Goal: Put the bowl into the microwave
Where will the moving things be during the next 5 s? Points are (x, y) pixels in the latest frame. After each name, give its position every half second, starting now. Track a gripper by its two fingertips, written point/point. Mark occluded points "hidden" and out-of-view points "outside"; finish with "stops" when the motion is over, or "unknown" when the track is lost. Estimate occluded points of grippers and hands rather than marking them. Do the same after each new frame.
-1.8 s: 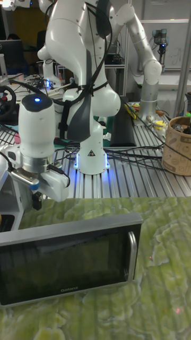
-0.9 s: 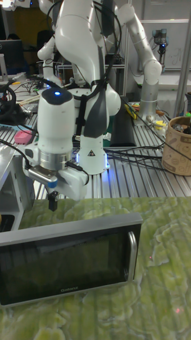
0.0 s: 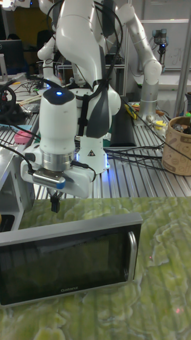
white robot gripper with black fingers: (53, 211)/(57, 212) (64, 206)/(67, 207) (72, 201)/(76, 202) (75, 200)/(79, 201) (78, 199)/(82, 200) (83, 197)/(87, 198) (93, 193)/(97, 195) (100, 193)/(104, 194) (102, 197)/(106, 199) (103, 202)/(108, 203) (105, 205)/(110, 207)

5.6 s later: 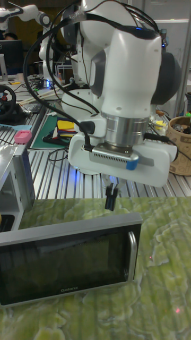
black microwave door with silver handle: (67, 260) (67, 260) (67, 260) (67, 260) (67, 260) (67, 260) (67, 260) (66, 258) (64, 256) (60, 251) (54, 245)
white robot gripper with black fingers: (107, 209)/(112, 210) (106, 213)/(111, 214) (106, 217)/(111, 218) (105, 223)/(110, 224) (104, 227)/(110, 228) (102, 231)/(107, 232) (100, 235)/(105, 235) (97, 234)/(102, 235) (92, 233)/(97, 234) (81, 227)/(85, 229) (69, 223)/(73, 224)

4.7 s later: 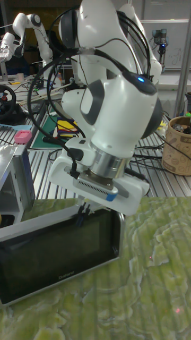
black microwave door with silver handle: (58, 249) (51, 243) (43, 237) (39, 233) (38, 233) (38, 232) (38, 232) (39, 233) (37, 232) (33, 229) (28, 226)
white robot gripper with black fingers: (76, 225)/(81, 226) (64, 221)/(68, 223) (51, 217)/(56, 220) (50, 210)/(54, 213) (49, 209)/(53, 211) (48, 208)/(52, 210) (50, 206)/(53, 209) (53, 205)/(56, 207) (61, 200)/(64, 202) (58, 196)/(61, 198) (45, 192)/(48, 194)

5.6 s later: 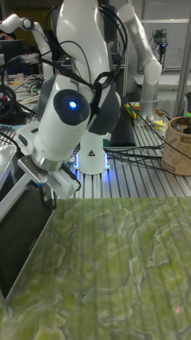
black microwave door with silver handle: (21, 223) (19, 222) (16, 220) (16, 220) (16, 220) (16, 220) (16, 220) (16, 220) (15, 220) (13, 220) (10, 220)
white robot gripper with black fingers: (31, 187)/(34, 189) (29, 185)/(32, 187) (27, 183)/(30, 185) (41, 183)/(44, 185) (56, 183)/(59, 185) (54, 183)/(57, 185) (52, 183)/(55, 185) (49, 182)/(52, 184) (44, 180)/(47, 182) (39, 178)/(42, 180) (32, 178)/(35, 180)

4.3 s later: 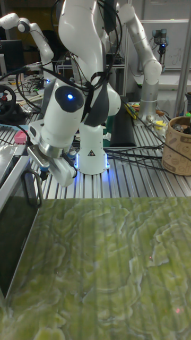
white robot gripper with black fingers: (41, 178)/(43, 180) (35, 178)/(37, 180) (35, 176)/(38, 178) (43, 170)/(46, 172) (50, 165)/(53, 166) (55, 162)/(58, 164) (57, 162)/(61, 163) (58, 164)/(61, 165) (62, 165)/(66, 166) (66, 166)/(70, 167) (70, 166)/(74, 167)

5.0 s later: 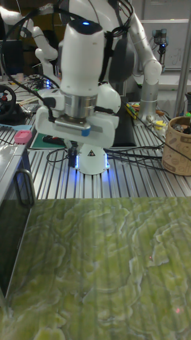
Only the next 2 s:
white robot gripper with black fingers: (70, 166)/(74, 167) (87, 175)/(91, 175) (104, 183)/(108, 183) (101, 182)/(105, 182) (98, 181)/(101, 181)

